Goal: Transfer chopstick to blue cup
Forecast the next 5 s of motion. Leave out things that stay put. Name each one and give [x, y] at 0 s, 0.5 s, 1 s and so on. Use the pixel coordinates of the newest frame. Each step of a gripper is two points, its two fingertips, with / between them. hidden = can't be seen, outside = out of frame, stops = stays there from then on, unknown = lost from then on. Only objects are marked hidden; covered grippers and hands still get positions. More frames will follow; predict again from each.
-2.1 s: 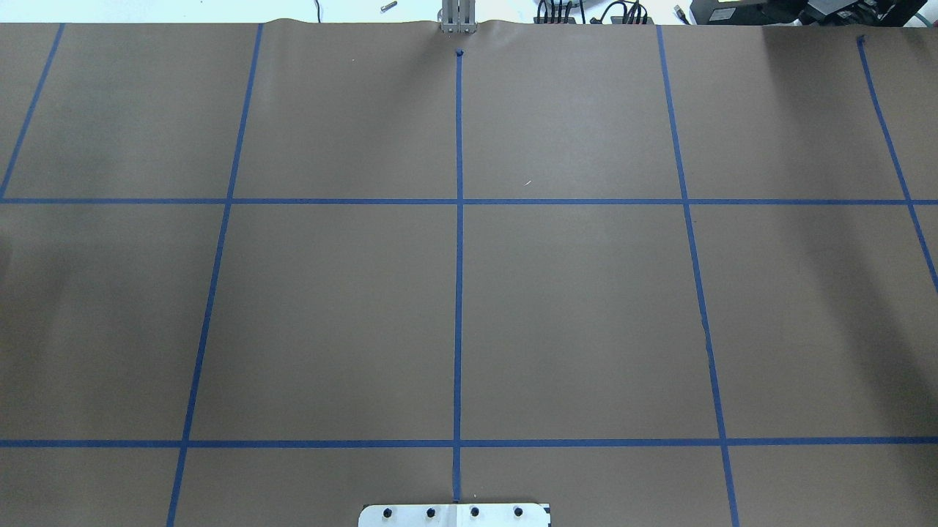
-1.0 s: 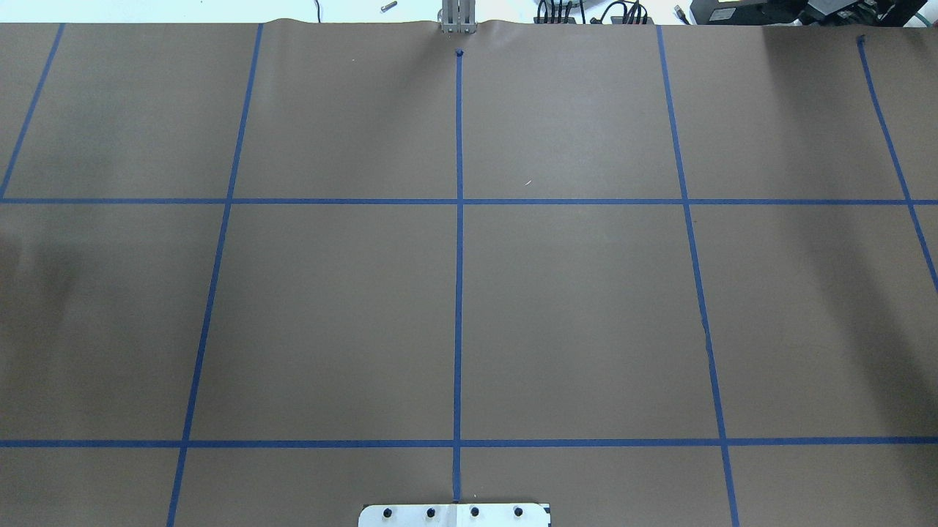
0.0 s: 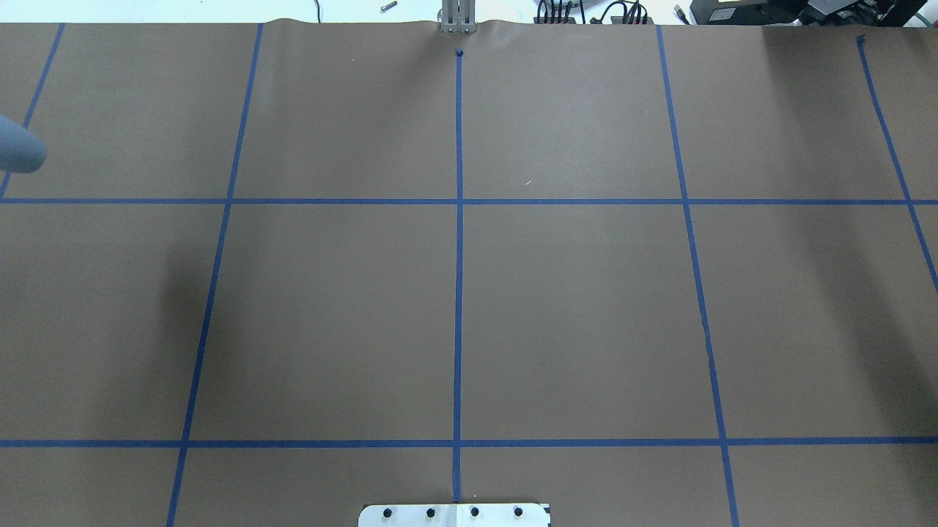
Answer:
blue cup: [10, 143] [179, 157] [352, 202] [444, 245] [459, 268] stops
left gripper: outside [229, 136]/[224, 143] [351, 180]/[344, 184] [453, 229]/[444, 231] [471, 257]/[460, 257] [475, 259]/[458, 259] [484, 259]/[445, 259] [474, 232]/[428, 232] [395, 185]/[350, 182] [215, 150]/[178, 142] [54, 119]/[25, 107]

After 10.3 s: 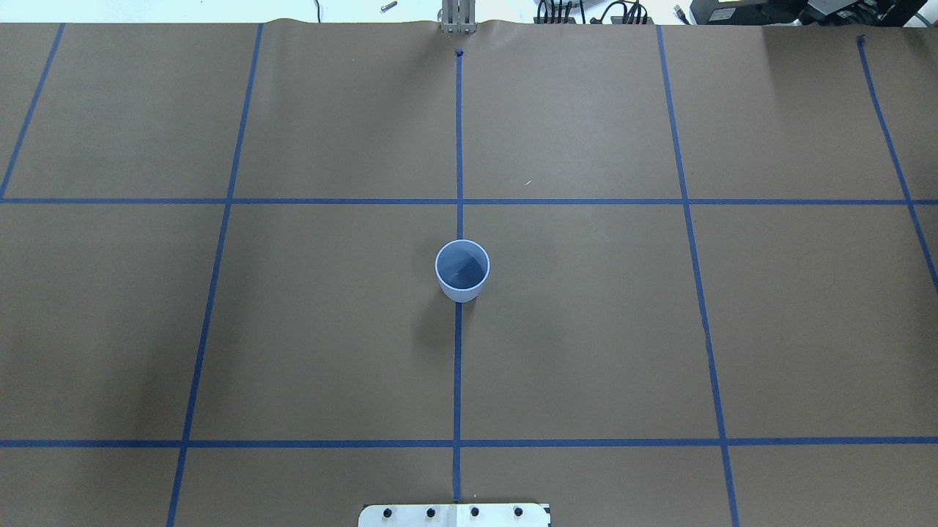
pink chopstick: hidden hidden hidden hidden hidden hidden hidden hidden [874, 114] [704, 129] hidden
right gripper: outside outside outside outside outside outside outside outside [866, 51]/[876, 60] [707, 86]/[721, 94] [534, 105]/[548, 115]

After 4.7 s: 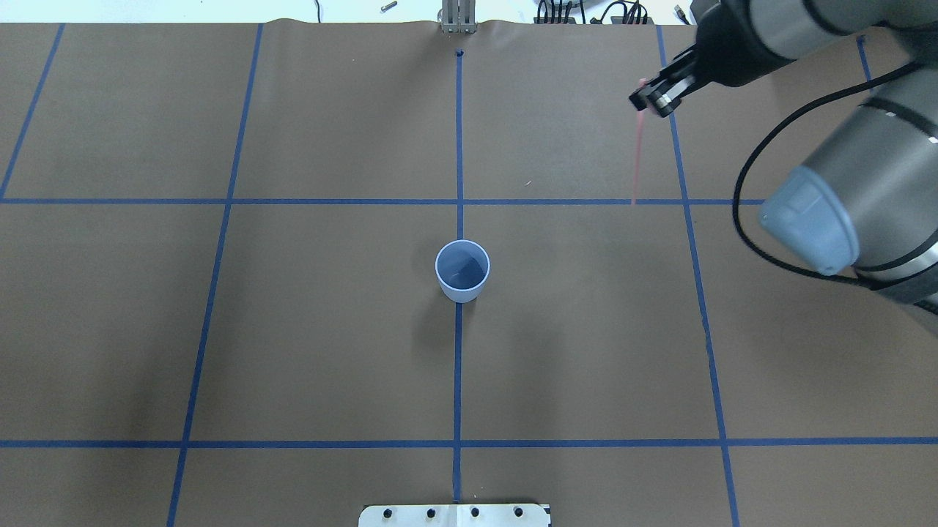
pink chopstick: [639, 141] hidden hidden hidden hidden hidden hidden hidden hidden [453, 231] [453, 231]
right gripper: [636, 101]/[651, 110] [482, 106]/[495, 118] [328, 112]/[340, 127] [300, 137]/[312, 153] [334, 152]/[345, 167] [340, 173]/[351, 187] [342, 195]/[354, 208] [336, 207]/[357, 226] [341, 168]/[355, 199] [486, 67]/[501, 97] [708, 67]/[714, 96]

